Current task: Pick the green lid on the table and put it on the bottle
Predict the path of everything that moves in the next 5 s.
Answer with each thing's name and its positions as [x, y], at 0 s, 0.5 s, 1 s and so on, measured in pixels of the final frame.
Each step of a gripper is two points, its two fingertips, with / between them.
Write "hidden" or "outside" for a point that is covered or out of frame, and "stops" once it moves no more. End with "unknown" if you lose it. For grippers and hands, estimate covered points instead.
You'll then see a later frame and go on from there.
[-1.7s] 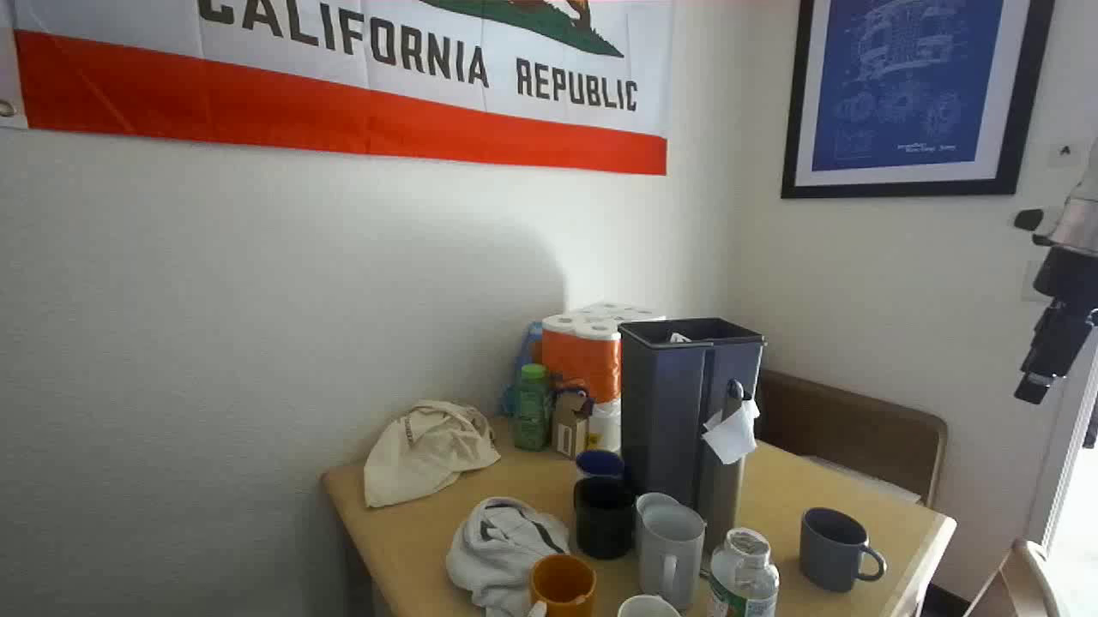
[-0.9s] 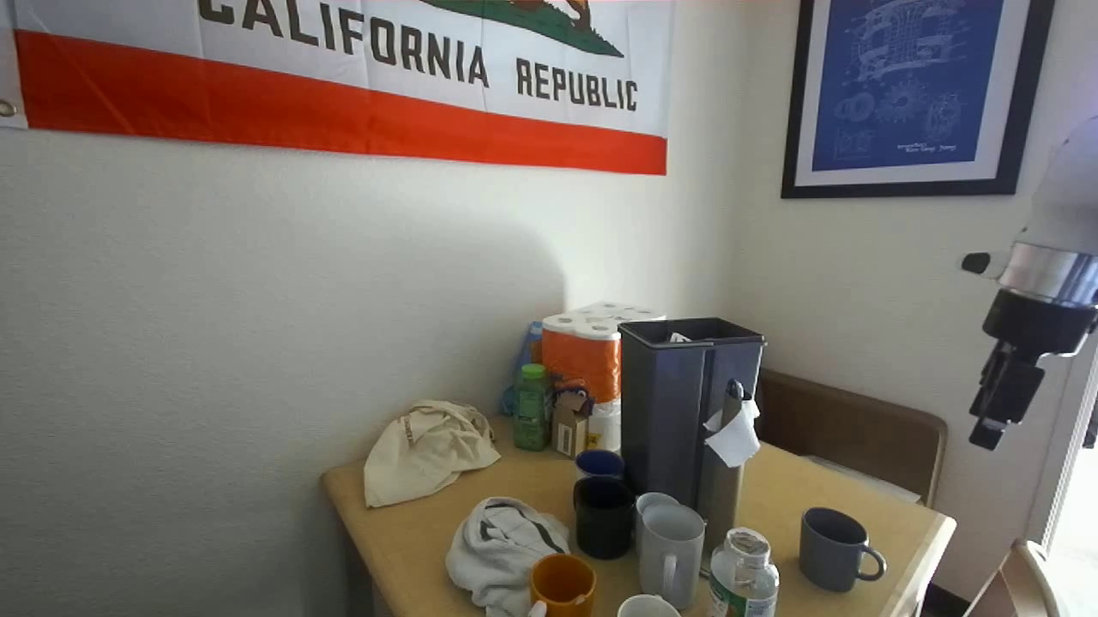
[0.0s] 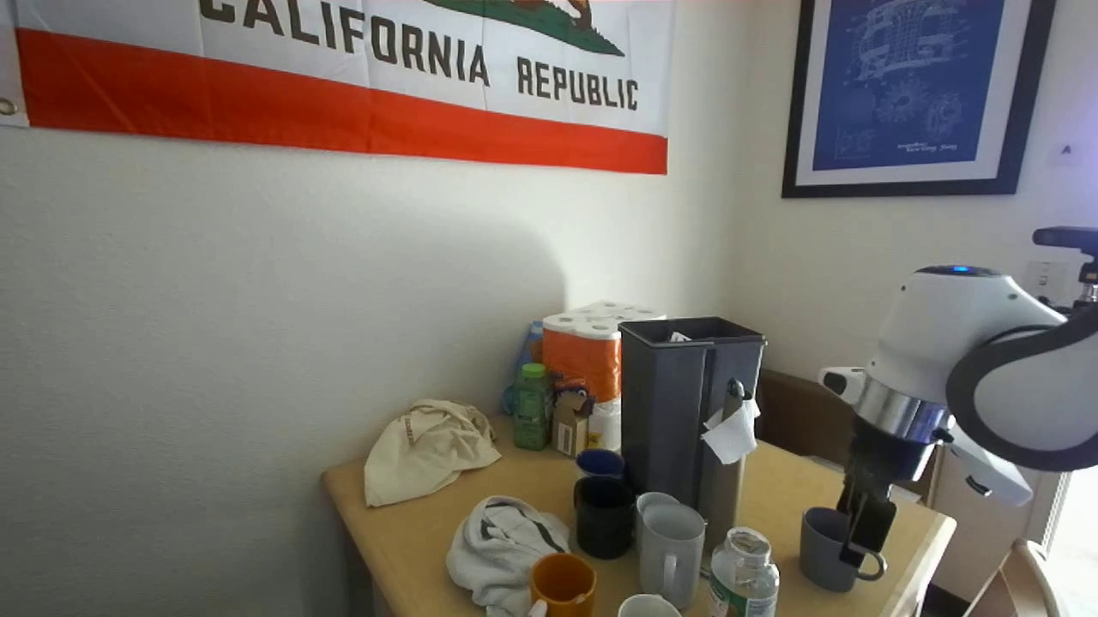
gripper: [844, 514]/[848, 560] [828, 584]/outside outside outside outside outside outside outside outside [830, 597]/outside [785, 475]/[785, 502]

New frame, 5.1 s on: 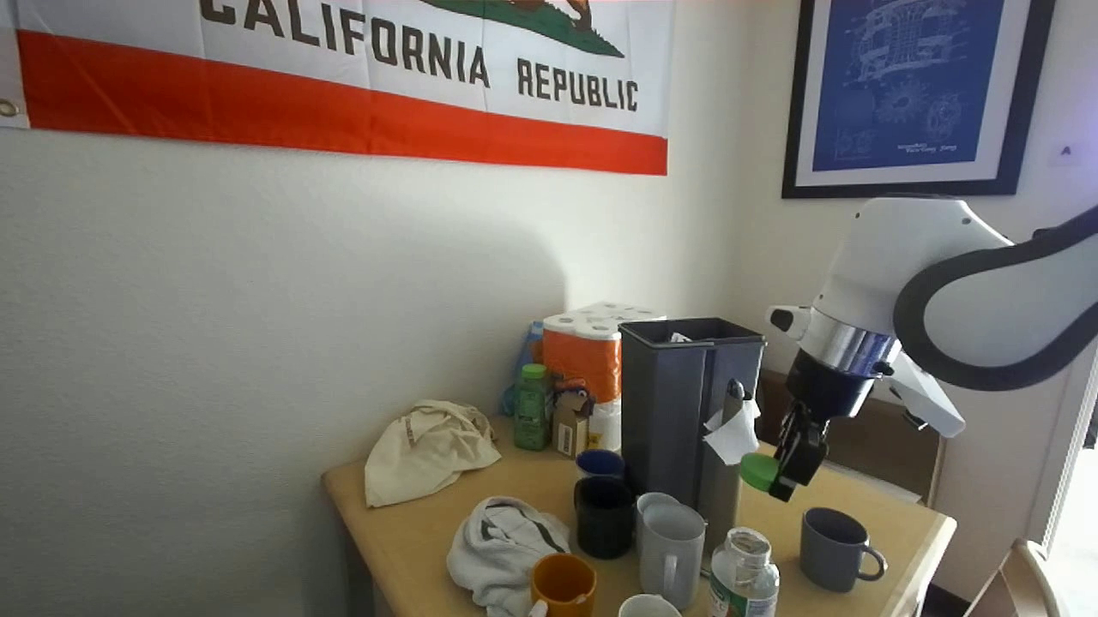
green lid: [762, 473] [759, 501] [753, 522] [748, 530] [745, 532] [746, 536] [746, 538] [745, 538] [743, 540] [754, 547] [760, 548]
gripper: [778, 467]/[778, 494] [774, 490]/[775, 519] [771, 516]/[773, 547] [762, 523]/[762, 555] [760, 522]/[760, 553] [762, 527]/[762, 567] [762, 523]/[763, 571] [759, 522]/[757, 564] [756, 530]/[754, 562] [767, 539]/[767, 570] [774, 538]/[775, 570]

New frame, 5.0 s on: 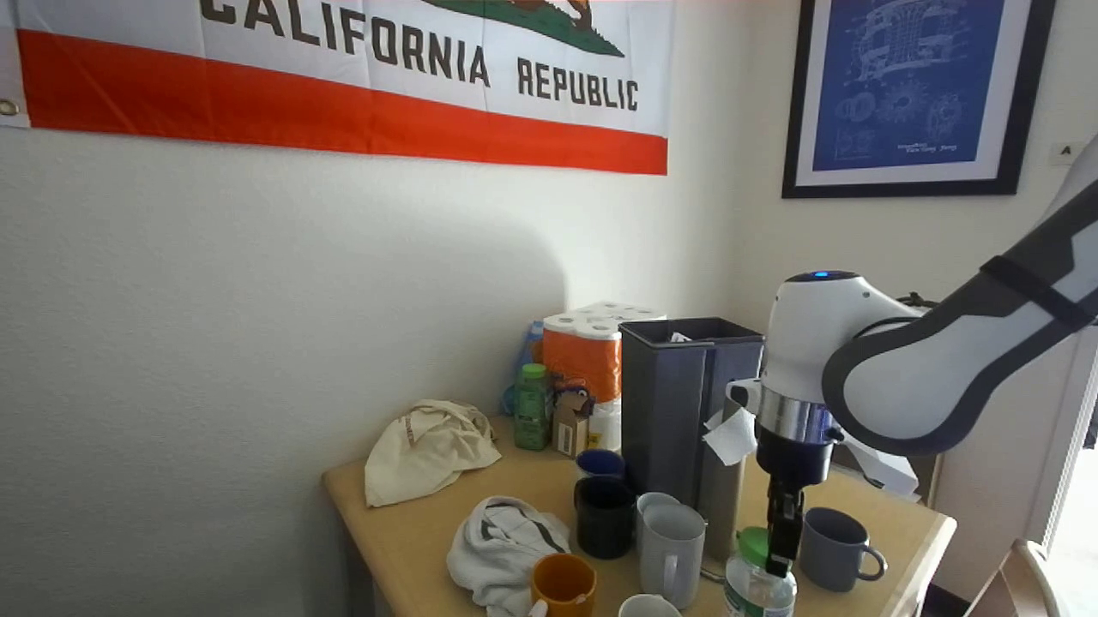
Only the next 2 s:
gripper: [774, 538]/[775, 570] [775, 533]/[776, 574] [777, 531]/[779, 581] [782, 533]/[782, 579] [793, 479]/[800, 518]

